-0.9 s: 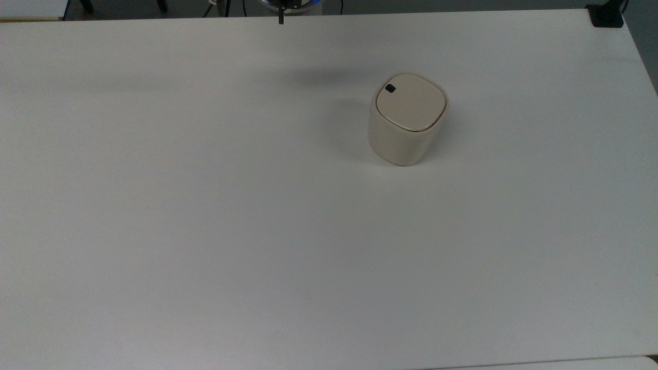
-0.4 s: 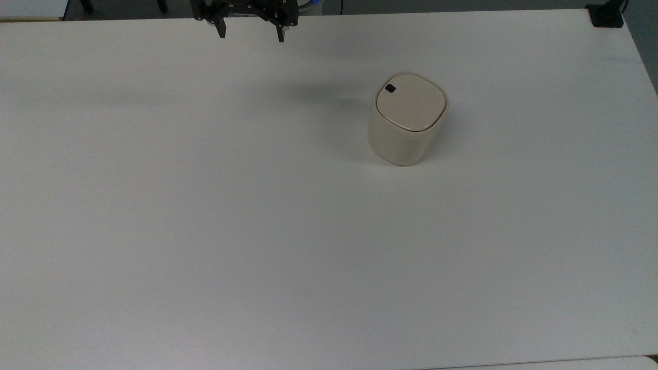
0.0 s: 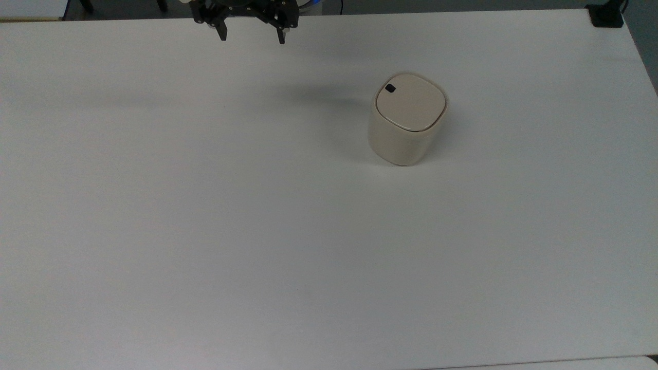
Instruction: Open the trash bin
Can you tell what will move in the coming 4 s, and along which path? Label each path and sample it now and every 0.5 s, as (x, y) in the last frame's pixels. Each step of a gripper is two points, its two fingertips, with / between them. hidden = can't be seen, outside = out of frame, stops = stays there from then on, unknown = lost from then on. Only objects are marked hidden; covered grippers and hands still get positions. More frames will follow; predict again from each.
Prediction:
beige trash bin lid: (411, 102) (411, 102) (411, 102) (411, 102) (411, 102) (411, 102) (415, 102) (433, 95) (440, 97)
gripper: (227, 37)/(280, 40) (234, 43)/(275, 42) (260, 43)/(264, 42) (349, 57)/(352, 55) (399, 84)/(401, 81) (398, 99)/(400, 96) (401, 104)/(403, 101) (384, 75)/(388, 71) (300, 51)/(333, 33)

